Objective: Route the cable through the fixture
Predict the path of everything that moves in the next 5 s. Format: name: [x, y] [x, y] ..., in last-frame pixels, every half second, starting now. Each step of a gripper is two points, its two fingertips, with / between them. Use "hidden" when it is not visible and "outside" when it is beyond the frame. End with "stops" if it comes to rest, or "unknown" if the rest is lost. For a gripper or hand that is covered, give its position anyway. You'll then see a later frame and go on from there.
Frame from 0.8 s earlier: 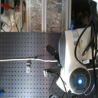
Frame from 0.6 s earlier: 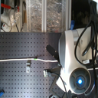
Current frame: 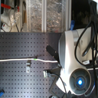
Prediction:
white cable with green marker: [49, 62] [49, 62] [49, 63] [49, 63] [49, 62] [49, 61] [49, 60] [49, 61] [49, 64] stops
robot's right gripper: [65, 64]/[66, 63] [65, 66]/[65, 65] [66, 66]/[66, 65] [68, 64]/[68, 63] [68, 61]/[68, 60] [62, 62]/[62, 61] [59, 62]/[60, 61] [59, 63]/[60, 62] [59, 65]/[59, 64] [57, 64]/[57, 63] [54, 63]/[54, 62]

